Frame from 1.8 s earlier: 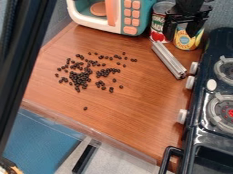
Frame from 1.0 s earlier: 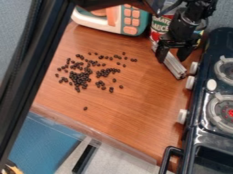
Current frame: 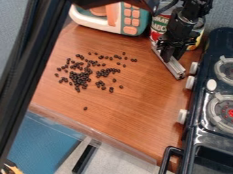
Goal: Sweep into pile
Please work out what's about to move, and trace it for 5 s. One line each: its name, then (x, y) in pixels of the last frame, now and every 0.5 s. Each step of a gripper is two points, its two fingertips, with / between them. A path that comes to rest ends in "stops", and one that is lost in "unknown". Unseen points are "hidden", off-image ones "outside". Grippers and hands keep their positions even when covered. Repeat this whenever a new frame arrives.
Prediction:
silver aluminium bar: (168, 61) (143, 62) (118, 63) (99, 66) (86, 66) (77, 61) (91, 44) (114, 50) (121, 76) (117, 87) (117, 91)
black beans: (90, 73) (89, 73) (88, 73) (84, 74) (78, 75) (74, 76) stops
black robot gripper: (166, 62)/(177, 60) (140, 63)/(151, 60) (114, 64)/(125, 61) (94, 66)/(104, 64) (79, 66)/(90, 65) (70, 62)/(81, 60) (84, 47)/(97, 45) (107, 52)/(121, 51) (113, 75)/(127, 77) (109, 87)/(123, 89) (110, 91)/(123, 94)

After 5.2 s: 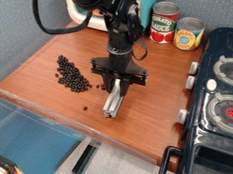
silver aluminium bar: (117, 94) (115, 94) (111, 88) (94, 83) (74, 76) (82, 68) (105, 58) (101, 90) (91, 97) (89, 96) (102, 98)
black robot gripper: (109, 93)/(123, 96) (107, 94)/(120, 97) (104, 88)/(117, 91) (86, 84)/(98, 87) (67, 75)/(79, 79) (75, 69)/(87, 72) (97, 57)/(111, 61) (93, 88)/(105, 93) (80, 97)/(91, 103) (78, 96)/(89, 102) (91, 98)/(103, 104)

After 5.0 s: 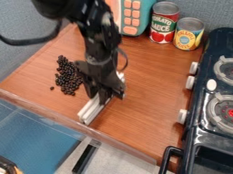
silver aluminium bar: (102, 98) (105, 98) (95, 86) (84, 76) (75, 70) (72, 68) (90, 60) (90, 81) (75, 87) (74, 82) (71, 76)
black beans: (70, 76) (70, 76) (70, 76) (66, 73) (59, 72) (58, 71) (57, 70) (57, 70) (57, 70) (57, 70) (55, 70)
black robot gripper: (91, 98)/(103, 104) (95, 98)/(105, 105) (87, 85)/(97, 91) (74, 76)/(85, 81) (66, 69)/(76, 74) (64, 67)/(75, 70) (83, 57)/(95, 60) (81, 79)/(91, 85) (65, 86)/(74, 93) (65, 81)/(74, 87) (62, 75)/(71, 81)

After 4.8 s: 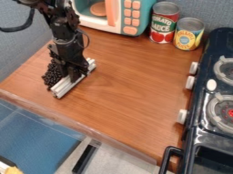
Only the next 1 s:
silver aluminium bar: (74, 78) (68, 74) (63, 70)
black beans: (57, 70) (52, 70) (47, 69)
black robot gripper: (64, 77)/(73, 82) (59, 73)/(68, 78) (53, 69)/(63, 74)

